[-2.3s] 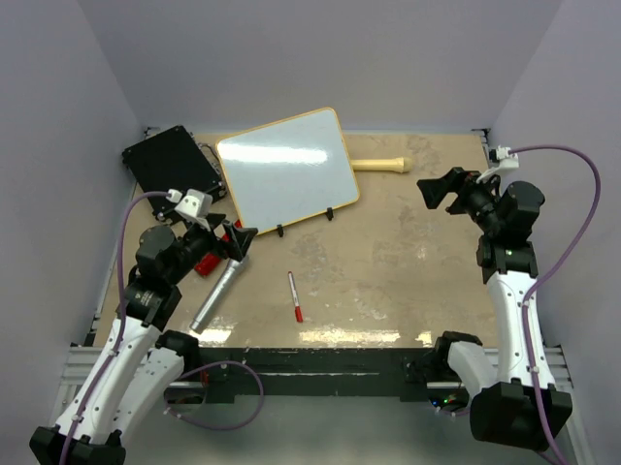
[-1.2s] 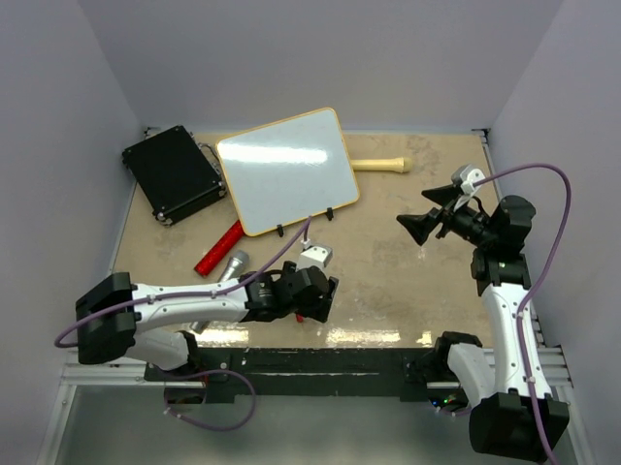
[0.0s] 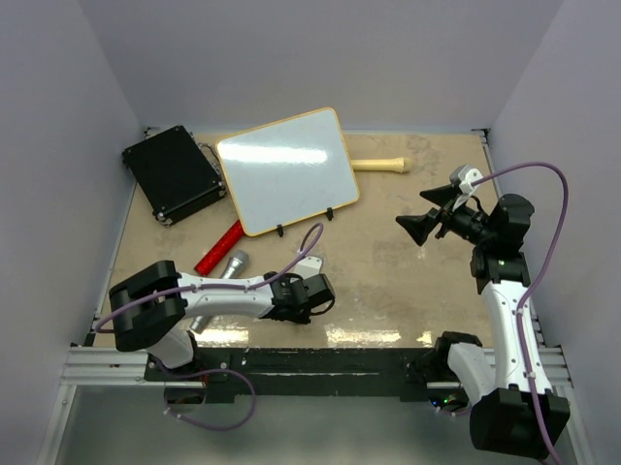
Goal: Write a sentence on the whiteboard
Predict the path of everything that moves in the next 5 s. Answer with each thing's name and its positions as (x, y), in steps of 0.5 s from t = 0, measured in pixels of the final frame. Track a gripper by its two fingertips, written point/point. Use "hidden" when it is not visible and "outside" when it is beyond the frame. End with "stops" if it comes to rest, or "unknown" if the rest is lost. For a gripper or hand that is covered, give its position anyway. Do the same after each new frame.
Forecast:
white marker pen: hidden hidden hidden hidden hidden hidden hidden (339, 261) (343, 274) (343, 277) (341, 270)
red marker cap: hidden hidden hidden hidden hidden hidden hidden (326, 275) (328, 289) stops
robot's left gripper: (295, 311)/(303, 313) (300, 312)/(302, 313) (301, 303)/(303, 305) (307, 293)/(310, 295) (313, 290)/(315, 292) (315, 286)/(318, 288) (304, 276)/(325, 291) (297, 271)/(315, 291) (318, 293)/(328, 312) (333, 298)/(336, 304) (333, 296)/(333, 297)
robot's right gripper: (398, 216)/(422, 192) (387, 221)/(407, 197) (363, 237)/(376, 218) (334, 262)/(343, 254) (327, 265)/(332, 262) (323, 269)/(325, 267) (324, 264)/(325, 263) (335, 258)/(335, 255) (339, 276)/(337, 273) (340, 284)/(338, 281) (340, 287)/(332, 268)

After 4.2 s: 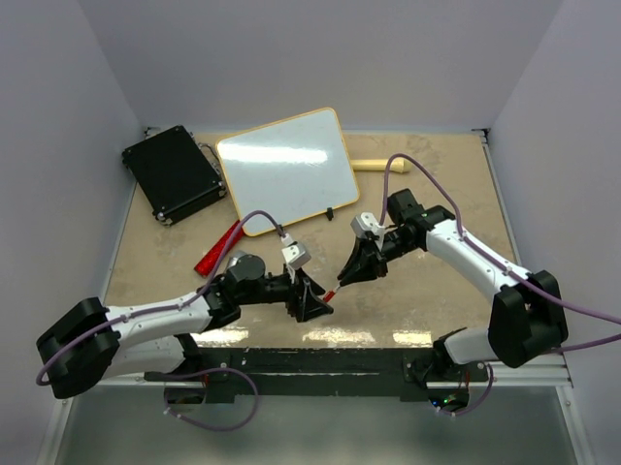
white marker pen: (344, 280) (342, 274) (341, 267) (340, 266) (338, 267) (338, 267) (338, 267) (343, 263) (353, 257) (362, 251) (366, 247)
red marker cap: (329, 295) (328, 291) (327, 287) (327, 286) (326, 285) (325, 286) (325, 285) (317, 289) (302, 297) (286, 305) (278, 305)
robot's left gripper: (324, 292)/(332, 309) (336, 303)/(336, 304) (330, 290)/(331, 291) (329, 288)/(329, 289) (328, 287)/(329, 288) (328, 287)/(329, 288) (328, 287)/(328, 288) (328, 287)/(328, 288) (321, 283)/(321, 284) (290, 308)/(291, 308) (260, 305)/(268, 305)
robot's right gripper: (340, 282)/(338, 279) (341, 286)/(339, 283) (336, 280)/(330, 263) (331, 279)/(328, 270) (330, 282)/(327, 275) (330, 283)/(326, 274) (331, 281)/(327, 272) (329, 275)/(328, 273) (343, 232)/(342, 229) (355, 249)/(355, 245) (354, 238)/(355, 234)

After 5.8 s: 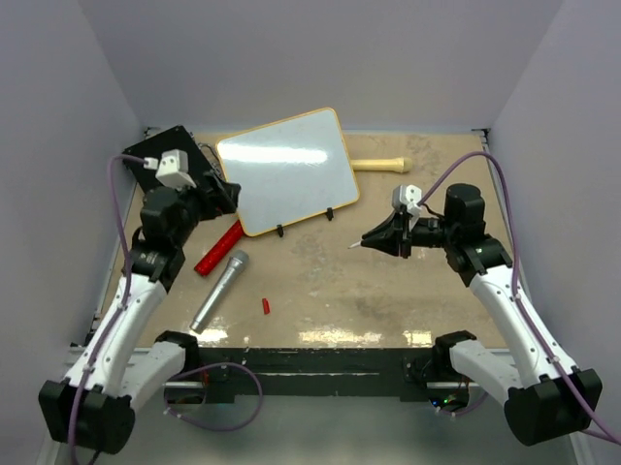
yellow-framed whiteboard: (288, 171) (288, 171) (288, 171) (288, 170) (289, 168) (322, 173) (351, 184) (352, 223) (355, 245) (357, 248) (358, 250)
white marker pen: (371, 240) (369, 243) (368, 244) (368, 244) (368, 244) (375, 228) (381, 216) (379, 227) (373, 234) (369, 237) (368, 242)
robot's left gripper: (207, 192)/(238, 187) (216, 187)/(233, 183) (230, 180)/(238, 179) (239, 178)/(241, 178) (242, 169)/(242, 169) (237, 134)/(237, 134) (303, 205)/(303, 205) (307, 245)/(307, 245) (310, 253)/(310, 254) (313, 258)/(313, 258) (315, 262)/(315, 262)
robot's right gripper: (362, 239)/(363, 236) (361, 243)/(361, 239) (360, 244)/(360, 240) (359, 244)/(360, 240) (359, 244)/(360, 240) (362, 244)/(362, 240) (374, 216)/(375, 212) (373, 231)/(374, 227) (364, 233)/(364, 229) (358, 236)/(359, 233) (359, 242)/(359, 238)

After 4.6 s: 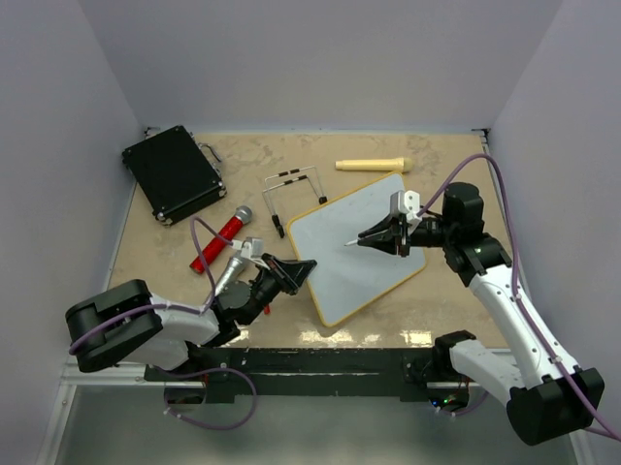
white marker pen: (368, 238) (368, 243) (368, 245) (367, 246) (363, 243) (358, 241) (356, 239) (351, 237) (348, 246) (346, 244) (334, 241)
robot's right gripper: (359, 239)/(359, 235) (359, 244)/(359, 240) (359, 246)/(359, 242) (358, 247)/(359, 243) (348, 240)/(349, 236) (346, 241)/(347, 237) (346, 238)/(347, 234) (339, 238)/(339, 233) (337, 249)/(337, 245) (336, 247)/(336, 243) (323, 242)/(323, 238)

